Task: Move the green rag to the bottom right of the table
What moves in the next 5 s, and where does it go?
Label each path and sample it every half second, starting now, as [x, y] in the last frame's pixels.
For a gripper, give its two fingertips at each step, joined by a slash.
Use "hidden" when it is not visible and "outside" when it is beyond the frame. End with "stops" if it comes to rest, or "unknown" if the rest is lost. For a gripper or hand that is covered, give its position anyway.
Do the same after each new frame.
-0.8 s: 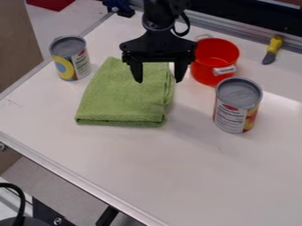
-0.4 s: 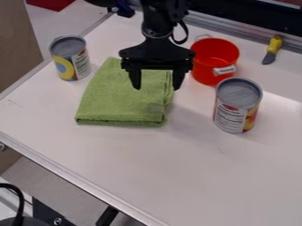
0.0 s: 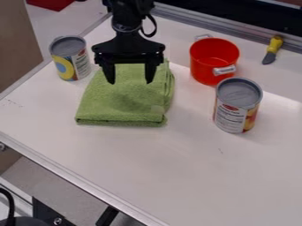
green rag: [128, 93] [128, 93] [128, 93] [129, 95] [133, 109] [138, 127] [144, 144] [156, 157] [171, 168] [176, 172] [176, 172]
black robot gripper: [111, 84]/[149, 83] [117, 84]/[138, 83] [122, 89]/[130, 89] [125, 97]/[130, 97] [130, 110]/[136, 111] [135, 128]/[141, 128] [140, 144]/[147, 145] [153, 157]/[159, 158] [167, 167]/[173, 168] [171, 169]/[177, 170] [162, 154]/[177, 156]

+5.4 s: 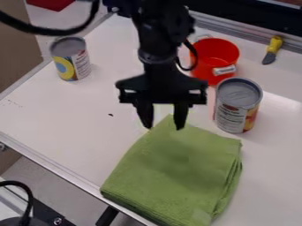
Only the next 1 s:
black robot gripper: [148, 128]/[179, 130] [130, 104]/[169, 103] [114, 86]/[153, 88]

